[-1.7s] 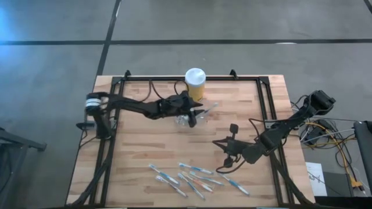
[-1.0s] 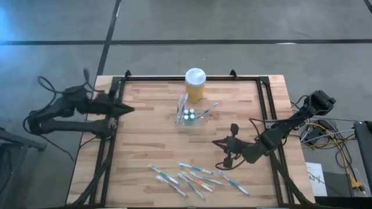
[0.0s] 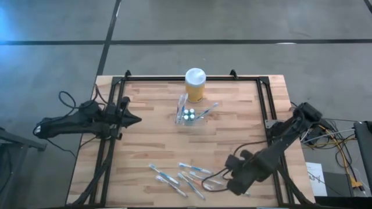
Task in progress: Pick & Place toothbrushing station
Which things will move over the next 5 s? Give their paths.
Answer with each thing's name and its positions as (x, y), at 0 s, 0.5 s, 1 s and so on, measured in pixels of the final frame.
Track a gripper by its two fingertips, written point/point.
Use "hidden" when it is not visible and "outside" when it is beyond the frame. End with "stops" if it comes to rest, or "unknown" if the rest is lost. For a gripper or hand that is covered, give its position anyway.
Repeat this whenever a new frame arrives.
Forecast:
blue and white toothbrush: (235, 183) hidden (235, 183) hidden hidden (221, 153) (210, 135) (206, 114) (196, 111) stops
robot's right gripper: (232, 174)/(233, 174) (229, 183)/(233, 175) (232, 182)/(236, 174) (233, 182)/(237, 174) (233, 177)/(234, 174) (219, 154)/(219, 153) (209, 132)/(209, 132) (207, 116)/(207, 116) (198, 111)/(198, 111) (201, 108)/(201, 108) (200, 111)/(200, 111)

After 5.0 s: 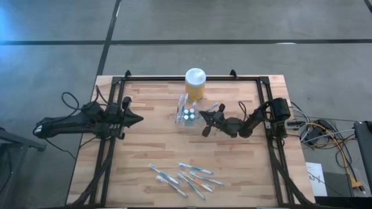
robot's right gripper: (200, 111)/(200, 111) (196, 118)/(196, 116) (197, 119)/(199, 114) (207, 126)/(207, 124) (221, 125)/(221, 125) (224, 128)/(224, 127) (214, 135)/(214, 135) (222, 131)/(222, 131) (235, 127)/(235, 127) (222, 132)/(222, 132) (212, 133)/(212, 133)

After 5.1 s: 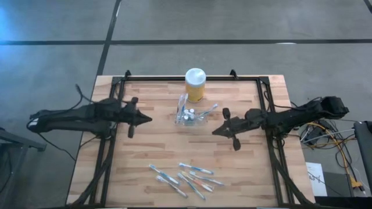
robot's left gripper: (154, 120)/(154, 121) (160, 122)/(160, 122) (155, 123)/(155, 123) (156, 121)/(156, 121) (157, 121)/(156, 121) (157, 120)/(157, 120) (161, 122)/(161, 123) stops
robot's right gripper: (212, 133)/(212, 133) (214, 135)/(214, 135) (214, 134)/(213, 134) (216, 131)/(215, 131) (237, 127)/(237, 126) (236, 130)/(236, 130) (220, 138)/(220, 137) (216, 144)/(216, 143) (226, 136)/(226, 136) (234, 153)/(234, 152) (227, 145)/(227, 144)

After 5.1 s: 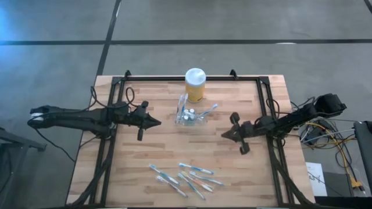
blue and white toothbrush: (196, 168) (196, 168) (196, 168) (196, 168) (196, 168) (196, 168) (196, 168) (196, 168) (197, 166) (195, 162) (192, 154)
robot's left gripper: (161, 122)/(161, 123) (161, 123)/(161, 124) (161, 124)/(161, 125) (161, 125)/(161, 125) (160, 126)/(160, 127) (160, 127)/(160, 129) (159, 129)/(159, 131) (159, 129)/(159, 131) (159, 130)/(159, 131) (159, 131)/(159, 132) (160, 136)/(159, 138)
robot's right gripper: (222, 136)/(222, 136) (221, 139)/(221, 138) (216, 149)/(216, 149) (217, 157)/(217, 156) (218, 166)/(218, 165) (206, 174)/(207, 166) (202, 176)/(202, 167) (204, 174)/(204, 166) (205, 170)/(205, 167) (203, 161)/(203, 160) (193, 158)/(193, 158)

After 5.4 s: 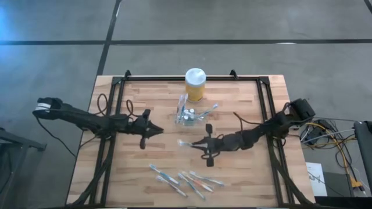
blue and white toothbrush: (190, 145) (190, 142) (191, 142) (190, 142) (183, 137) (173, 127) (173, 111) (178, 110) stops
robot's left gripper: (164, 129)/(164, 131) (176, 133)/(175, 141) (190, 132)/(189, 144) (194, 135)/(193, 142) (191, 142)/(191, 143) (175, 124)/(175, 125) (176, 108)/(177, 109) (182, 111)/(182, 112) (182, 110)/(182, 111) (181, 110)/(182, 112) (179, 109)/(182, 114)

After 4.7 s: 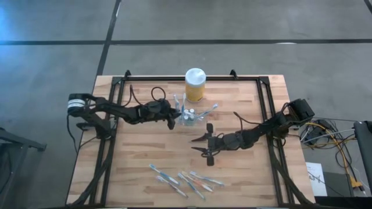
blue and white toothbrush: (207, 179) (207, 179) (207, 179) (207, 179) (207, 179) (207, 179) (207, 179) (207, 178) (207, 173) (205, 163) (203, 141)
robot's left gripper: (181, 110)/(182, 113) (176, 110)/(178, 116) (160, 128)/(158, 133) (152, 129)/(152, 130) (152, 129)/(152, 130) (152, 129)/(152, 130) (152, 129)/(152, 130) (152, 130)/(152, 131) (152, 130)/(152, 130) (152, 129)/(152, 130) (153, 125)/(153, 125)
robot's right gripper: (191, 147)/(192, 141) (192, 147)/(192, 142) (197, 155)/(197, 150) (207, 159)/(206, 154) (215, 169)/(216, 167) (205, 182)/(207, 175) (206, 181)/(207, 173) (209, 180)/(210, 172) (209, 172)/(209, 172) (207, 164)/(207, 163) (205, 147)/(205, 146)

